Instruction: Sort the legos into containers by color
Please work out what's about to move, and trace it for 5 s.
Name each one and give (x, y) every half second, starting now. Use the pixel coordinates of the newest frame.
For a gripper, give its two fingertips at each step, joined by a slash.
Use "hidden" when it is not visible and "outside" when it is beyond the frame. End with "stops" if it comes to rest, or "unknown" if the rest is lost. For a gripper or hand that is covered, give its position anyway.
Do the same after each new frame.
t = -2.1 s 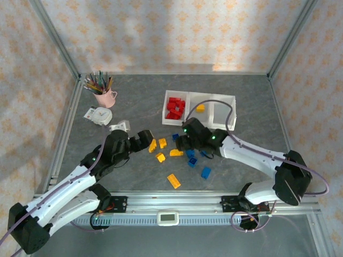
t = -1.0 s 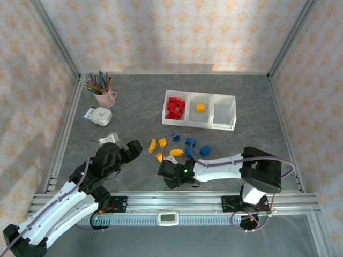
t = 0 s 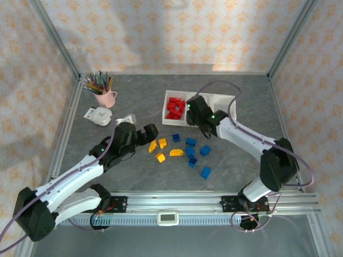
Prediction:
yellow sloped brick: (162, 143) (162, 143) (162, 143) (162, 143) (162, 143) hidden hidden hidden hidden (200, 117) hidden
robot's left gripper: (139, 135)/(155, 128) (149, 123)/(165, 118) (147, 120)/(163, 115) (133, 133)/(149, 127) (125, 142)/(140, 133) (124, 142)/(139, 134) (128, 140)/(143, 132) (143, 127)/(159, 121) (149, 120)/(165, 115) (149, 119)/(165, 114) (137, 128)/(152, 122)
robot's right gripper: (191, 116)/(197, 116) (192, 102)/(200, 103) (192, 99)/(201, 100) (177, 129)/(188, 127) (162, 145)/(173, 142) (160, 143)/(167, 141) (164, 133)/(169, 132) (195, 108)/(200, 109) (197, 108)/(203, 108) (195, 104)/(204, 104) (180, 128)/(191, 125)

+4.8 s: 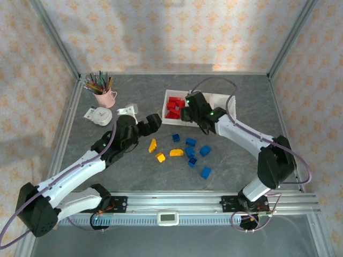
yellow curved brick: (176, 153) (176, 153) hidden hidden hidden hidden hidden (196, 103) stops
robot's left gripper: (142, 121)/(158, 116) (131, 135)/(145, 127) (128, 138)/(142, 130) (127, 139)/(142, 130) (133, 136)/(149, 129) (146, 122)/(162, 116) (147, 121)/(163, 115) (135, 128)/(151, 122) (123, 141)/(138, 132) (117, 143)/(132, 134) (117, 144)/(131, 134)
robot's right gripper: (185, 112)/(195, 111) (170, 149)/(181, 143) (171, 156)/(182, 148) (174, 153)/(178, 150) (180, 133)/(184, 131) (193, 103)/(197, 103) (193, 100)/(200, 100) (184, 116)/(193, 115) (159, 147)/(170, 142) (144, 146)/(158, 140) (148, 143)/(156, 141)

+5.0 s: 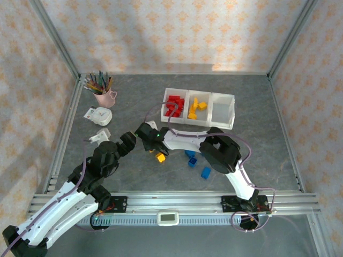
yellow curved brick: (153, 146) (153, 145) (168, 135) (184, 125) (199, 115) stops
robot's left gripper: (117, 144)/(131, 134) (118, 144)/(133, 135) (136, 134)/(151, 126) (153, 125)/(168, 120) (152, 122)/(166, 117) (134, 133)/(149, 126) (120, 146)/(134, 137) (119, 148)/(133, 138) (122, 148)/(137, 138) (142, 129)/(158, 123) (152, 122)/(169, 117)
robot's right gripper: (148, 144)/(156, 141) (150, 139)/(153, 138) (184, 103)/(187, 103) (199, 105)/(206, 105) (191, 102)/(202, 102) (169, 137)/(181, 133) (157, 163)/(170, 155) (158, 158)/(166, 153) (159, 149)/(164, 146) (191, 108)/(197, 108) (194, 101)/(204, 101)

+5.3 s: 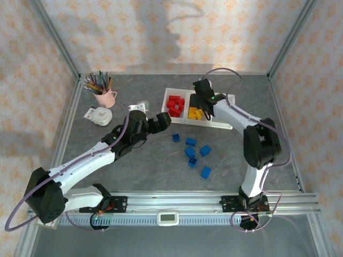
small blue brick: (176, 138) hidden hidden hidden hidden hidden hidden (216, 110) hidden (216, 110) (216, 110)
robot's left gripper: (152, 120)/(168, 116) (143, 127)/(158, 122) (136, 134)/(151, 127) (135, 135)/(149, 128) (136, 136)/(151, 129) (153, 134)/(170, 129) (173, 127)/(189, 124) (176, 126)/(192, 123) (169, 126)/(185, 122) (153, 134)/(169, 129) (149, 137)/(164, 131)
robot's right gripper: (194, 100)/(204, 101) (179, 125)/(191, 123) (171, 136)/(183, 133) (172, 136)/(177, 134) (173, 129)/(178, 128) (202, 113)/(207, 113) (219, 109)/(223, 110) (218, 102)/(226, 105) (209, 109)/(219, 111) (185, 133)/(198, 132) (185, 143)/(199, 140)

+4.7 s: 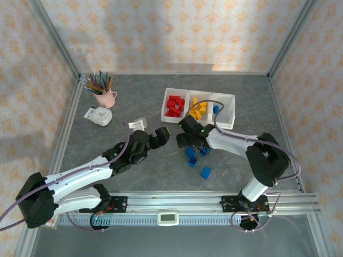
robot's left gripper: (150, 135)/(166, 130) (149, 137)/(164, 131) (149, 137)/(164, 130) (150, 136)/(165, 130) (167, 128)/(184, 124) (177, 124)/(193, 121) (175, 123)/(191, 120) (164, 129)/(180, 126) (162, 133)/(177, 129) stops
robot's right gripper: (182, 141)/(195, 138) (187, 143)/(199, 140) (191, 140)/(198, 139) (192, 135)/(199, 134) (217, 110)/(224, 112) (220, 102)/(227, 105) (217, 101)/(226, 104) (211, 118)/(223, 121) (201, 140)/(215, 142) (199, 148)/(212, 151) (202, 148)/(210, 150)

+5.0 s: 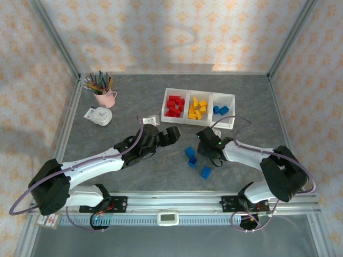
blue rectangular brick: (190, 152) (190, 152) (190, 152) (190, 152) (190, 152) (190, 152) hidden hidden hidden (205, 128) (216, 113)
robot's left gripper: (162, 134)/(177, 130) (168, 128)/(184, 124) (176, 122)/(192, 119) (177, 123)/(193, 120) (170, 123)/(186, 120) (156, 133)/(171, 128) (150, 137)/(165, 131) (150, 137)/(165, 131) (152, 137)/(168, 131) (164, 128)/(180, 124) (172, 121)/(188, 118)
robot's right gripper: (202, 148)/(210, 150) (210, 129)/(218, 131) (220, 108)/(228, 111) (218, 107)/(229, 111) (209, 111)/(222, 115) (185, 135)/(199, 134) (181, 152)/(194, 148) (188, 150)/(195, 148) (191, 146)/(196, 145) (211, 114)/(216, 115) (219, 101)/(224, 103)

